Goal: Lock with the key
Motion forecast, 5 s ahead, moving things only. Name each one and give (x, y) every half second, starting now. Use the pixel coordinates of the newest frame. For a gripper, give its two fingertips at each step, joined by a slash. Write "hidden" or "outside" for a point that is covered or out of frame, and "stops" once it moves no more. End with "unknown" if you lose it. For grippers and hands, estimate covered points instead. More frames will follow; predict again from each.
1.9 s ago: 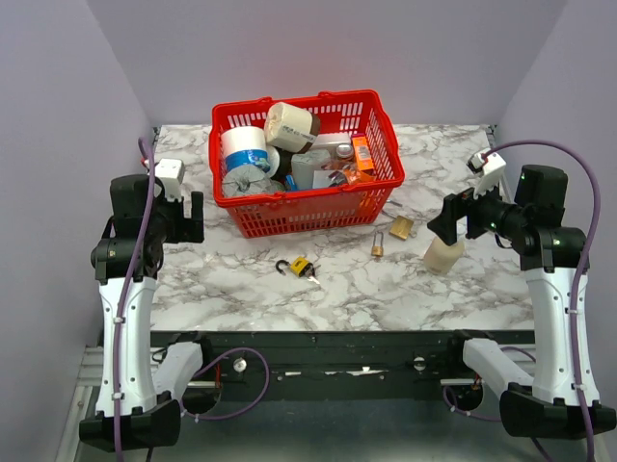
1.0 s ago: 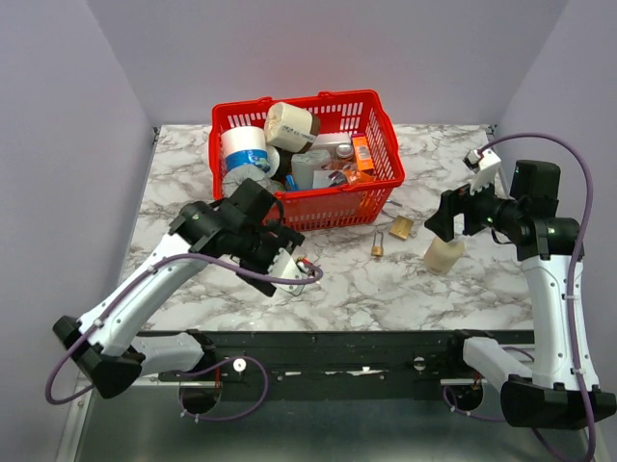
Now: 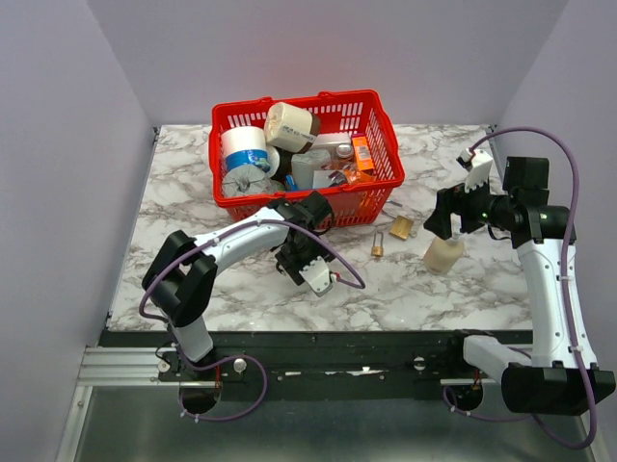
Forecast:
robot's left gripper: (314, 254)/(295, 268) (313, 262)/(294, 274) (309, 264)/(293, 275) (308, 265)/(291, 277) (308, 264)/(296, 275) (323, 235)/(314, 252) (341, 218)/(334, 238) (339, 211)/(335, 232) (347, 216)/(342, 237) (348, 210)/(345, 231) (347, 203)/(344, 241)
robot's right gripper: (426, 223)/(454, 211) (428, 223)/(456, 211) (428, 223)/(457, 211) (429, 224)/(457, 211) (428, 224)/(456, 211) (410, 229)/(430, 221) (367, 227)/(381, 225) (342, 225)/(356, 225) (336, 222)/(347, 218) (337, 218)/(342, 219) (339, 216)/(344, 217)

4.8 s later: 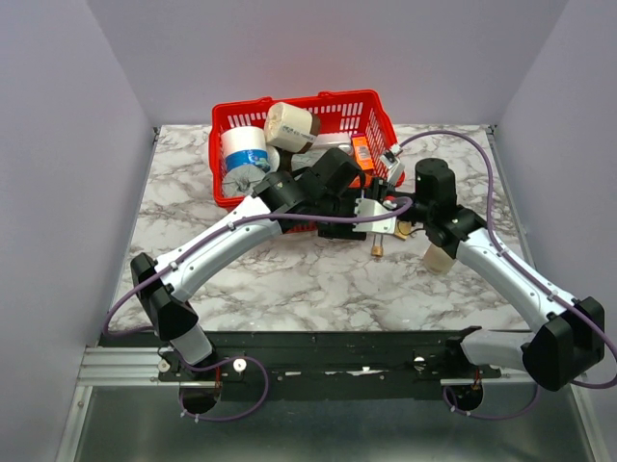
yellow padlock: hidden hidden (357, 223) (356, 234) (356, 234) (350, 244) (349, 247) (352, 244) (352, 244) (351, 245) (353, 249)
small silver keys on a ring: hidden hidden hidden hidden hidden hidden hidden (370, 253) (368, 259) (368, 262) (369, 266)
robot's left gripper: (348, 209)/(346, 231) (324, 196)/(328, 234) (325, 233)/(326, 261) (337, 233)/(337, 254) (341, 248)/(341, 249) (334, 254)/(334, 255) (330, 254)/(330, 255) (333, 250)/(333, 251) (334, 249)/(334, 250) (336, 251)/(336, 252) (346, 257)/(346, 258)
robot's right gripper: (337, 218)/(342, 219) (346, 211)/(350, 211) (362, 226)/(361, 218) (360, 239)/(358, 229) (358, 240)/(356, 229) (356, 245)/(355, 217) (368, 248)/(370, 208) (364, 265)/(359, 225) (355, 258)/(353, 239) (352, 253)/(351, 241) (353, 260)/(352, 248)

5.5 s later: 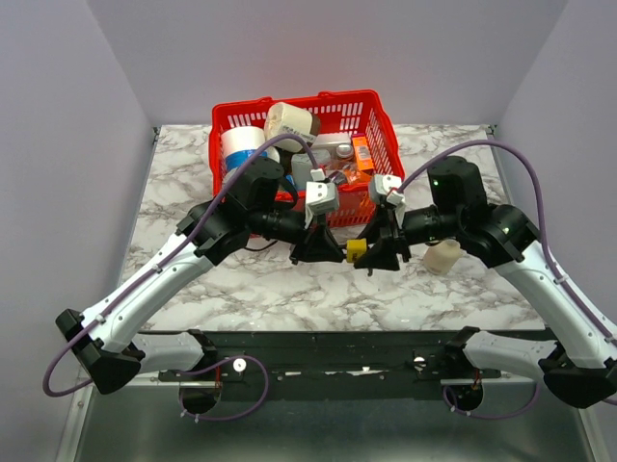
yellow padlock: (355, 250) (350, 247) (341, 244) (336, 244) (335, 246) (335, 247) (332, 247) (311, 246) (265, 220) (229, 178) (229, 177)
small silver keys on a ring: (370, 267) hidden hidden (352, 254) (351, 257) (351, 258) (348, 259) (348, 256) (327, 259) (283, 275) hidden
robot's left gripper: (345, 257)/(345, 258) (331, 245)/(331, 245) (330, 242)/(330, 242) (324, 250)/(324, 251) (324, 251)/(324, 252) (325, 252)/(325, 253) (323, 252)/(324, 252) (301, 254)/(301, 255) (261, 231)/(262, 232) (218, 183)/(218, 183) (214, 172)/(215, 173)
robot's right gripper: (353, 264)/(352, 245) (359, 260)/(359, 237) (358, 252)/(361, 233) (361, 253)/(361, 233) (355, 251)/(354, 240) (352, 249)/(351, 245) (349, 248)/(349, 248) (358, 249)/(358, 249) (335, 264)/(335, 264) (272, 276)/(272, 276) (265, 271)/(265, 271)

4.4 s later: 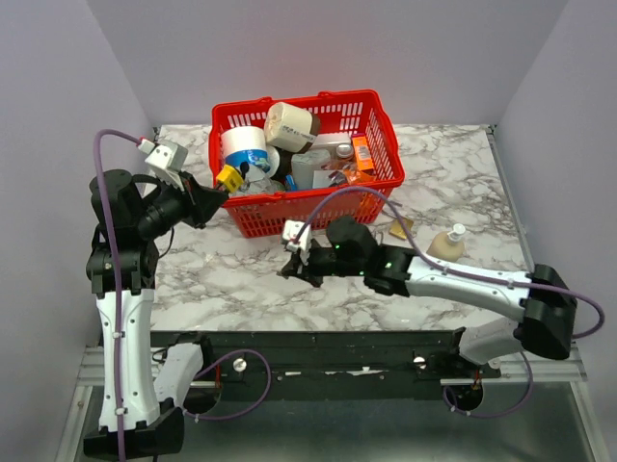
yellow padlock: (229, 178) (229, 177) (229, 177) (228, 176) (260, 194) (294, 211) (317, 216) (330, 234) (332, 244) (335, 244) (336, 249)
robot's left gripper: (226, 192)/(226, 192) (214, 173)/(215, 173) (215, 174)/(216, 174) (225, 189)/(225, 189) (246, 211)/(246, 212) (292, 215)/(292, 215) (307, 223)/(307, 223) (319, 239)/(319, 240) (321, 247)/(321, 248) (325, 248)/(325, 249) (327, 254)/(327, 255)
robot's right gripper: (283, 271)/(283, 271) (265, 271)/(265, 271) (272, 279)/(272, 279) (267, 293)/(276, 275) (305, 260)/(317, 225) (349, 235)/(361, 212) (353, 231)/(359, 213) (354, 240)/(355, 237) (355, 243)/(355, 240) (353, 246)/(353, 243) (353, 252)/(353, 249)

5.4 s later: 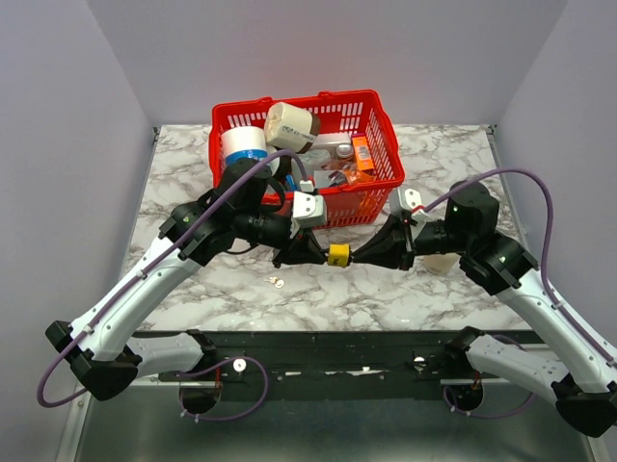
yellow padlock: (336, 255) (335, 261) (337, 260) (340, 256) (344, 233) (345, 173) (336, 166) (333, 163) (328, 169) (289, 216) hidden
robot's left gripper: (328, 260)/(328, 260) (325, 263)/(325, 264) (326, 262)/(326, 263) (328, 261)/(328, 262) (292, 193)/(309, 214) (299, 160)/(317, 163) (313, 165)/(333, 160) (323, 166)/(337, 163) (326, 167)/(335, 164) (286, 205)/(298, 202) (238, 261)/(253, 258)
robot's right gripper: (350, 259)/(350, 256) (354, 283)/(351, 248) (343, 276)/(341, 243) (339, 265)/(339, 252) (344, 240)/(348, 230) (341, 180)/(349, 171) (329, 172)/(338, 164) (325, 171)/(334, 163) (321, 175)/(330, 167) (317, 203)/(343, 175) (330, 214)/(358, 186)

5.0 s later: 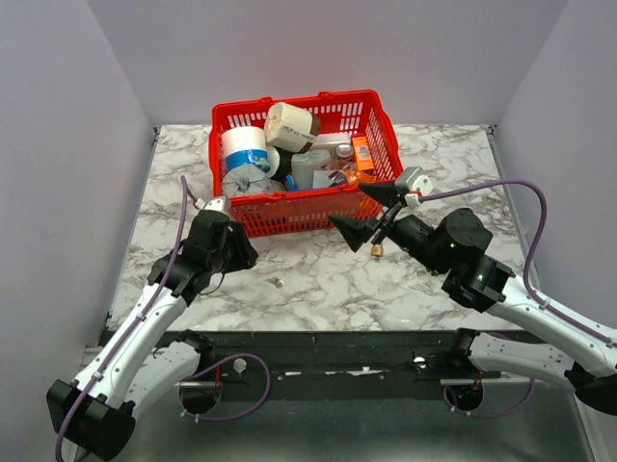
yellow padlock: hidden (240, 286) (248, 290) (252, 285) stops
robot's left gripper: (242, 257)/(257, 253) (235, 286)/(247, 277) (246, 292)/(257, 282) (250, 288)/(261, 278) (243, 292)/(265, 271) (230, 278)/(254, 261) (183, 180)/(220, 180) (178, 155)/(216, 152) (178, 150)/(216, 146) (176, 146)/(215, 142) (177, 146)/(215, 141)
robot's right gripper: (330, 213)/(358, 184) (332, 214)/(360, 186) (332, 219)/(360, 191) (338, 230)/(365, 202) (346, 236)/(373, 211) (367, 232)/(397, 220) (367, 240)/(396, 233) (368, 258)/(391, 258) (373, 255)/(387, 257) (373, 248)/(389, 251) (372, 243)/(387, 246)

